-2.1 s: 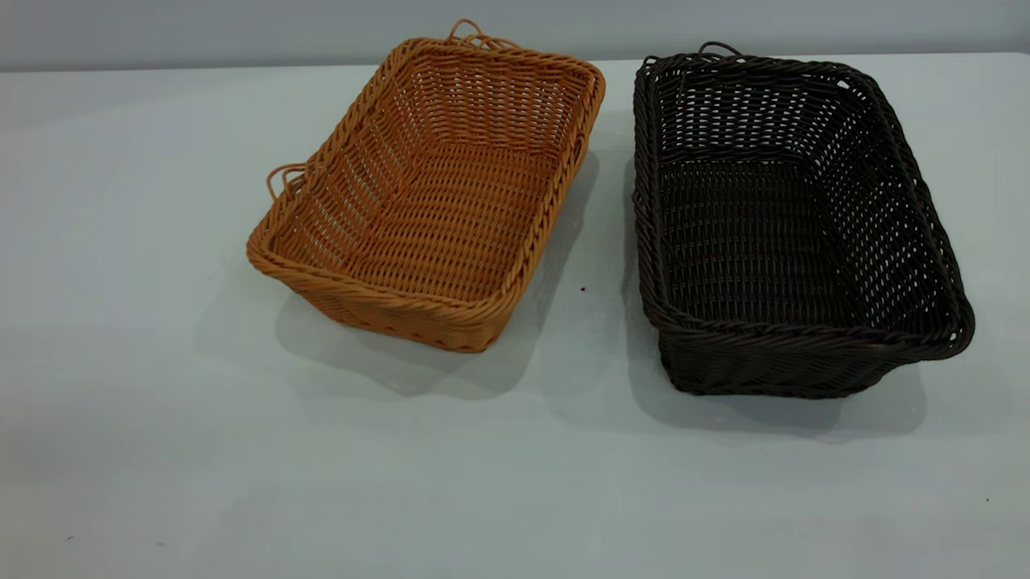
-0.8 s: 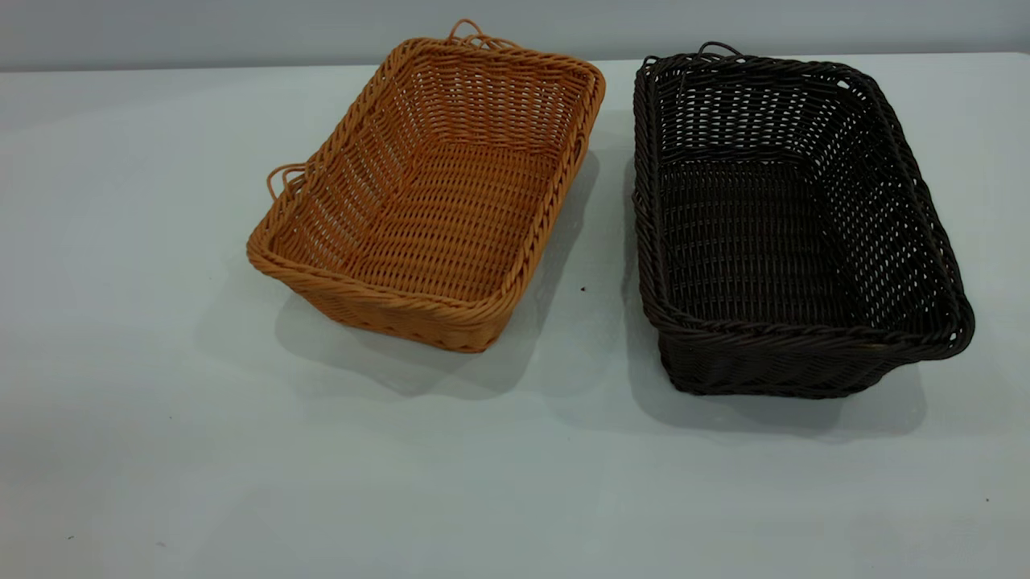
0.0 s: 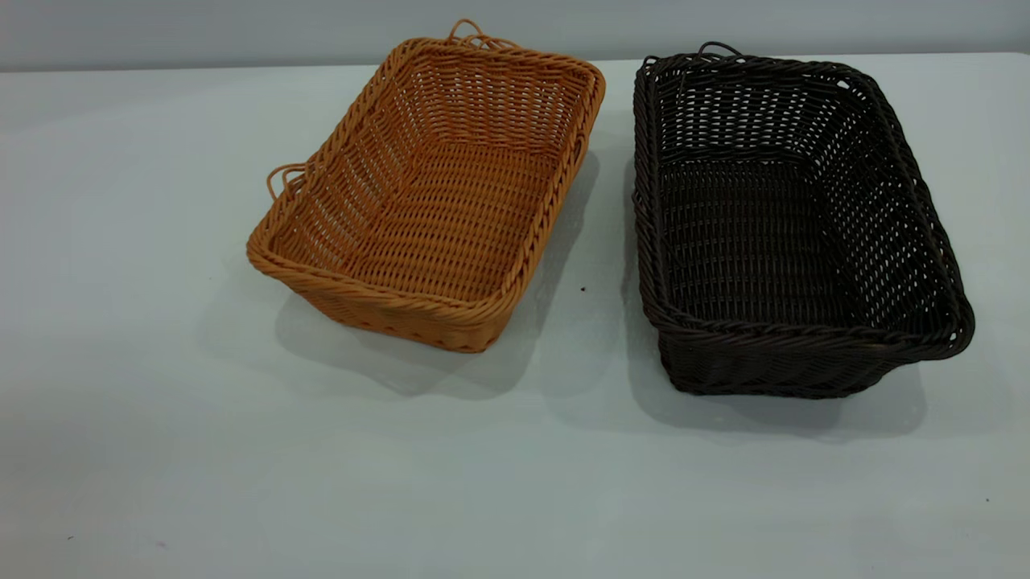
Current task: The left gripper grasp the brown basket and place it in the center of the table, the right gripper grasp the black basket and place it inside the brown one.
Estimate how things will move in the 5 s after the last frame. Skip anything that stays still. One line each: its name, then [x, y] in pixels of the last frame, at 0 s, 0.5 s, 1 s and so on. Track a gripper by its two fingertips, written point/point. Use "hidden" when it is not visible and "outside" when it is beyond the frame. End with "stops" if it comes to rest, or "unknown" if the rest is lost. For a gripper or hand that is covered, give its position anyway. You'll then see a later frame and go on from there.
black wicker basket: [790, 227] [790, 227] [790, 227] [790, 227] [790, 227] [790, 227] [790, 227] [790, 227] [790, 227] [782, 217] [772, 177]
robot's left gripper: outside outside outside outside outside outside [32, 36]/[110, 34] [262, 98]/[318, 101] [346, 188]/[391, 195] [362, 192]/[380, 195] [334, 186]/[342, 189]
robot's right gripper: outside outside outside [705, 249]/[787, 306] [636, 316]/[691, 401] [694, 286]/[734, 364] [740, 331]/[775, 405] [747, 331]/[782, 404] [758, 330]/[795, 402] [787, 350]/[801, 377] [827, 280]/[832, 291]

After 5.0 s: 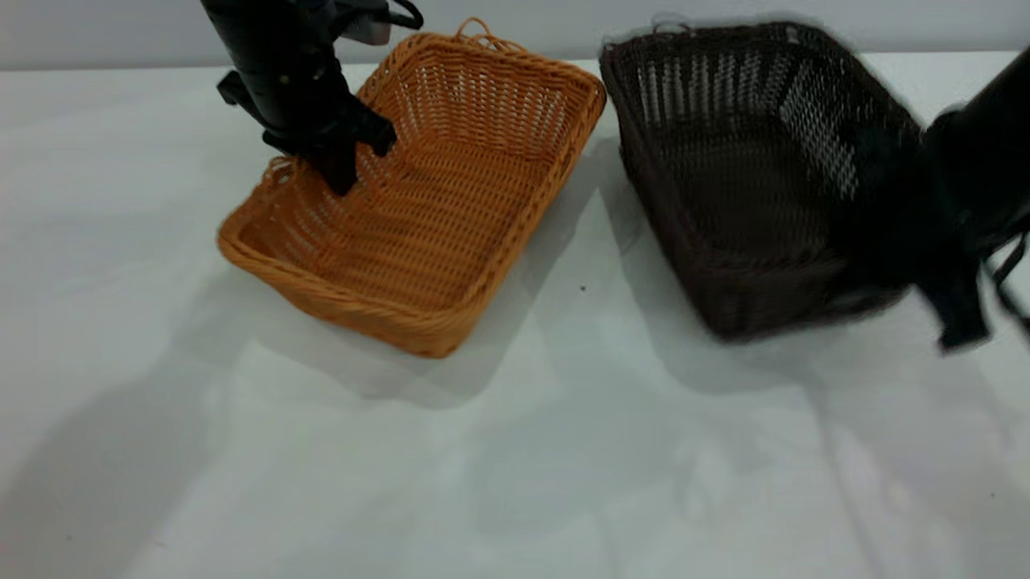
brown wicker basket: [418, 195] [424, 208] [450, 219] [480, 229] [485, 236] [488, 240] [488, 240] [492, 241] [500, 244] stops
black wicker basket: [772, 177] [748, 32] [776, 4] [815, 5] [835, 4] [726, 31] [513, 122] [491, 180] [498, 195] stops
robot's left gripper: [334, 186]/[342, 189] [363, 162]/[367, 168] [469, 154]/[469, 162] [488, 154]/[487, 172] [487, 107]/[485, 149] outside outside outside outside outside outside
robot's right gripper: [827, 280]/[832, 291] [848, 43]/[855, 53] outside outside outside [863, 12]/[871, 22] [650, 159]/[660, 163] [670, 183]/[683, 186] [653, 160]/[718, 169] outside outside

